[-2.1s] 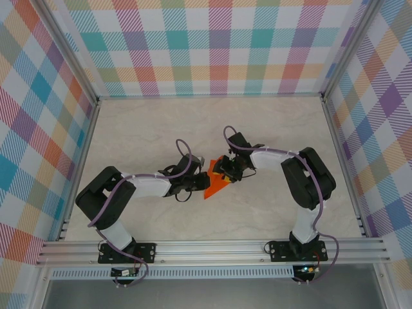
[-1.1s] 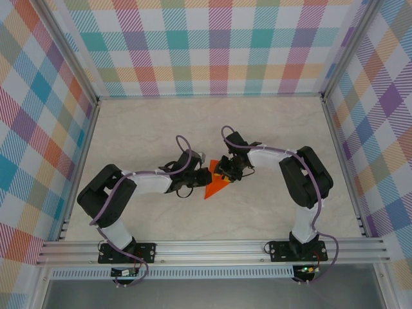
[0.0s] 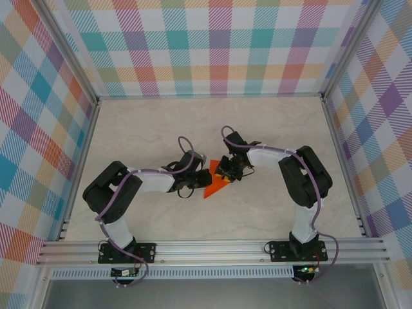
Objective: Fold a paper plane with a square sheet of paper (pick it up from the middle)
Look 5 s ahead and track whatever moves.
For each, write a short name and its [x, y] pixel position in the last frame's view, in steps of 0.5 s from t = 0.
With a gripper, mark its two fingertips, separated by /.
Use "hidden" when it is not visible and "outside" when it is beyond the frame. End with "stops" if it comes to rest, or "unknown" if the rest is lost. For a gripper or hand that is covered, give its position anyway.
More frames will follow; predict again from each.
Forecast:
robot's right gripper: [219, 176]/[224, 179] [219, 176]/[224, 179] [220, 167]/[223, 168] [216, 176]/[216, 176] [218, 175]/[218, 175] [222, 166]/[222, 166] [216, 170]/[216, 170] [232, 157]/[232, 157] [217, 166]/[217, 166] [215, 175]/[215, 175] [216, 175]/[216, 175]

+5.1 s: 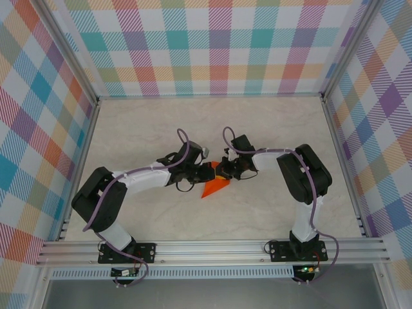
robot's left gripper: [214, 176]/[214, 176] [211, 185]/[211, 185] [211, 187]/[211, 187] [209, 189]/[209, 189] [208, 192]/[208, 192] [208, 193]/[208, 193] [206, 195]/[206, 195] [202, 201]/[202, 201] [204, 191]/[204, 191] stops

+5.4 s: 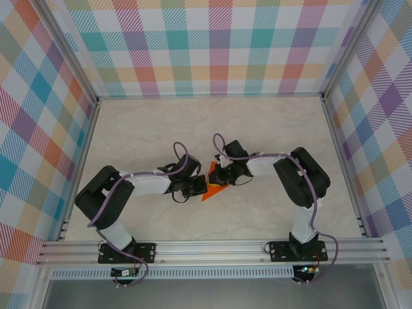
orange folded paper: [217, 179] [217, 179] [217, 179] [217, 179] [217, 179] [217, 179] [217, 179] [216, 179] [215, 180] [215, 179] [216, 169]
robot's left gripper: [206, 191]/[206, 191] [208, 189]/[208, 189] [206, 194]/[206, 194] [205, 194]/[205, 194] [205, 194]/[205, 194] [204, 189]/[209, 188] [186, 168]/[207, 162] [176, 172]/[197, 165] [174, 176]/[194, 168] [175, 177]/[193, 167] [178, 177]/[195, 165]
robot's right gripper: [208, 184]/[208, 184] [209, 184]/[209, 184] [209, 183]/[209, 183] [209, 185]/[209, 185] [229, 167]/[229, 167] [235, 155]/[240, 159] [220, 170]/[227, 177] [214, 173]/[221, 179] [211, 170]/[217, 175] [210, 172]/[214, 175] [211, 166]/[212, 166]

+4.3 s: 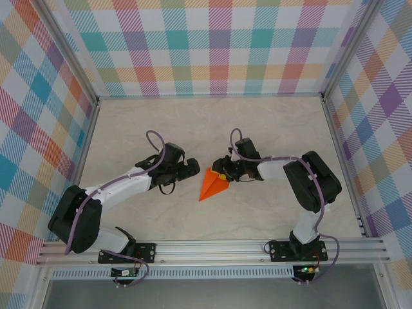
orange folded paper: [215, 180] [214, 177] [218, 156] [216, 153] [214, 150] [212, 148] [212, 147] [198, 149] [174, 149] [179, 151] [189, 161]
robot's left gripper: [175, 176]/[194, 168] [177, 178]/[195, 167] [184, 169]/[198, 157] [198, 162]/[206, 150] [205, 159]/[211, 146] [205, 158]/[208, 150] [206, 154]/[206, 152] [196, 157]/[197, 157] [172, 158]/[174, 158] [180, 156]/[181, 157] [191, 167]/[202, 173]
robot's right gripper: [211, 170]/[216, 174] [211, 172]/[212, 173] [216, 151]/[216, 151] [214, 140]/[214, 141] [212, 141]/[212, 142] [211, 142]/[212, 142] [211, 142]/[212, 144] [220, 143]/[230, 152] [233, 151]/[249, 160] [244, 158]/[262, 166] [250, 159]/[268, 169]

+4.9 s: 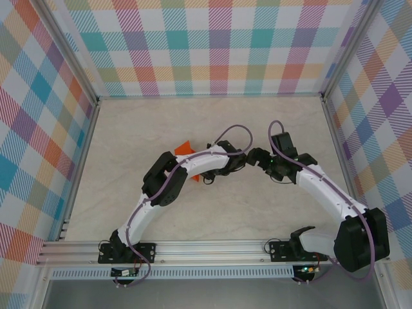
orange folded paper: [189, 160] [192, 165] [191, 165] [193, 166] [198, 169] [202, 169] [202, 168] [203, 168] stops
robot's left gripper: [189, 164]/[198, 169] [191, 157]/[210, 158] [145, 174]/[167, 165] [141, 187]/[160, 174] [147, 185]/[165, 171] [154, 186]/[170, 172] [165, 183]/[179, 170] [179, 181]/[189, 171] [193, 179]/[200, 171] [197, 175]/[202, 170] [201, 172]/[204, 168]
robot's right gripper: [249, 160]/[268, 170] [237, 159]/[251, 167] [197, 168]/[207, 171] [184, 169]/[194, 172] [192, 175]/[202, 176] [201, 171]/[210, 171] [201, 171]/[209, 173] [205, 173]/[213, 175] [209, 170]/[214, 174] stops

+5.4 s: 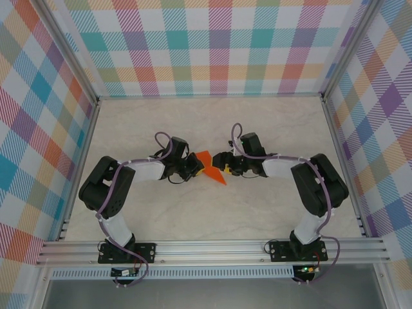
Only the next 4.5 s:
orange folded paper: [206, 166] [206, 166] [206, 166] [206, 166] [205, 167] [200, 171] [202, 174] stops
robot's left gripper: [204, 169]/[204, 169] [205, 168]/[205, 168] [204, 169]/[204, 169] [204, 169]/[204, 169] [203, 170]/[204, 169] [181, 161]/[188, 154] [183, 177]/[188, 172] [192, 176]/[194, 173] [196, 177]/[198, 175] [197, 177]/[199, 175]
robot's right gripper: [211, 164]/[220, 169] [212, 176]/[222, 169] [208, 180]/[214, 169] [207, 179]/[210, 171] [208, 173]/[208, 171] [205, 177]/[205, 177] [204, 179]/[204, 179] stops

